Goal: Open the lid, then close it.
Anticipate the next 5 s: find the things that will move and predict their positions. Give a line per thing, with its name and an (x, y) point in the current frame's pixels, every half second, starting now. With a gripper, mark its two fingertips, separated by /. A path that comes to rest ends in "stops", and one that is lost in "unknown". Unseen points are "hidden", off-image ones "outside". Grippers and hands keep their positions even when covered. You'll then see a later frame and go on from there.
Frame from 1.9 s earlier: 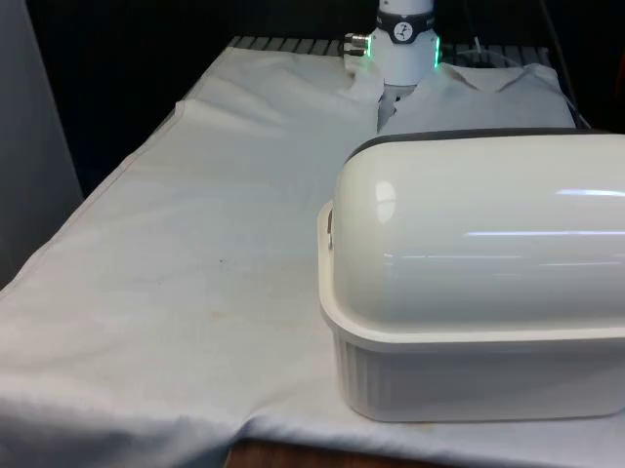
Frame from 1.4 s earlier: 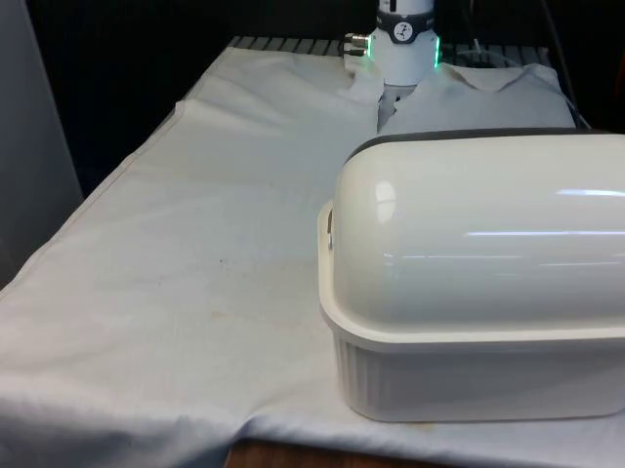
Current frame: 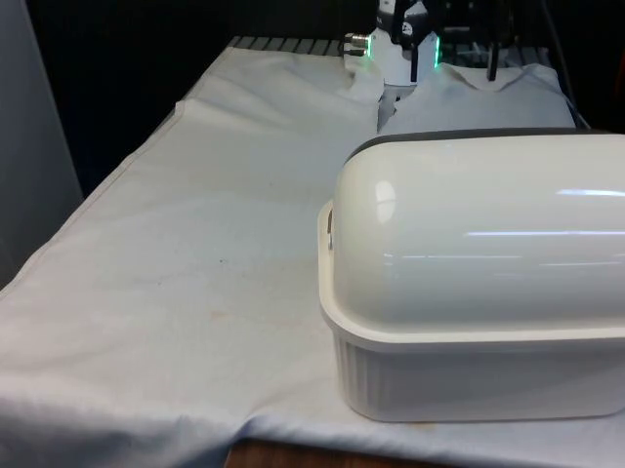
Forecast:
black two-finger gripper: (413, 82)/(491, 80) (424, 109)/(499, 107) (434, 128)/(488, 127) (445, 147)/(478, 146) (455, 166)/(467, 166) (465, 169)/(475, 169) (472, 173)/(479, 173) (473, 171)/(481, 171) (477, 161)/(485, 161) (481, 147)/(489, 147) (480, 136)/(489, 136)

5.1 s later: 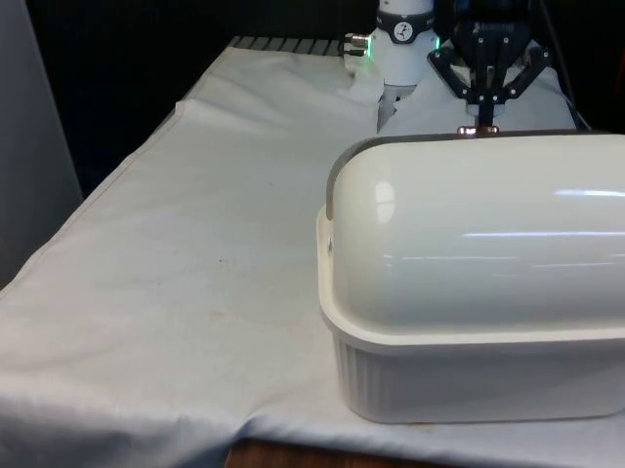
grey box lid with copper handle: (486, 172) (490, 179) (493, 186) (495, 192) (498, 198) stops
black two-finger gripper: (479, 134)/(489, 134) (478, 126)/(488, 126) (477, 120)/(487, 120) (481, 105)/(493, 105) (486, 91)/(498, 91) (491, 47)/(503, 47) (500, 20)/(511, 20) (516, 16)/(528, 16) (532, 17)/(545, 17) outside outside

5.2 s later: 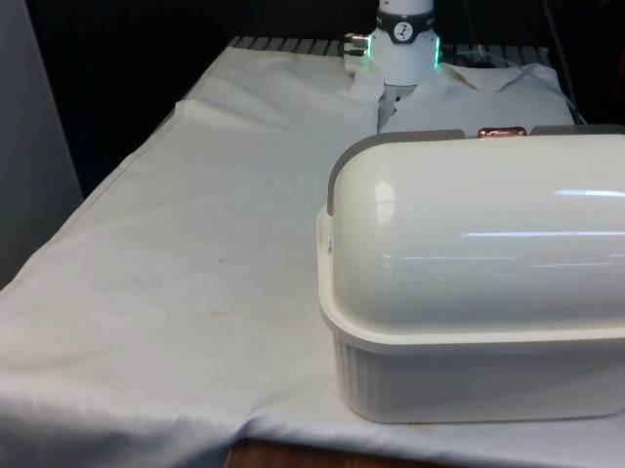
grey box lid with copper handle: (498, 199) (498, 199) (498, 199) (498, 199) (498, 199) (498, 199) (498, 199) (495, 190) (492, 183) (488, 175) (486, 172)
black two-finger gripper: outside (493, 8)/(605, 12) (497, 45)/(600, 49) (541, 64)/(557, 65) (532, 101)/(546, 101) (522, 128)/(536, 128) (516, 138)/(528, 138) (510, 137)/(522, 137) (504, 137)/(516, 137) (497, 134)/(508, 134) (493, 135)/(504, 135)

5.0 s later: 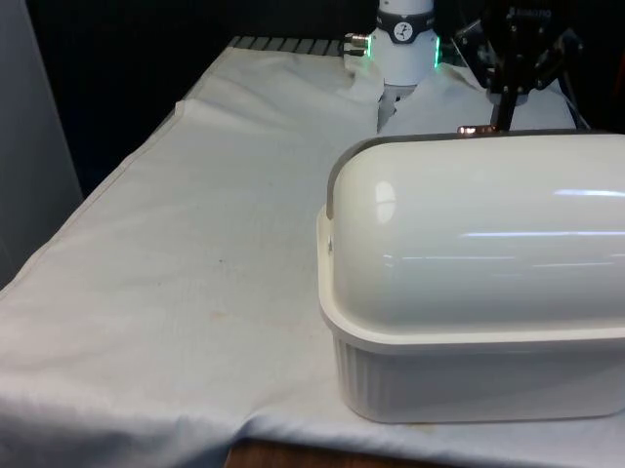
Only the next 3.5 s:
black two-finger gripper: (493, 135)/(504, 135) (491, 135)/(501, 136) (492, 145)/(501, 146) (497, 173)/(506, 174) (499, 164)/(508, 165) (490, 156)/(499, 157) (470, 140)/(478, 141) (451, 138)/(493, 137)

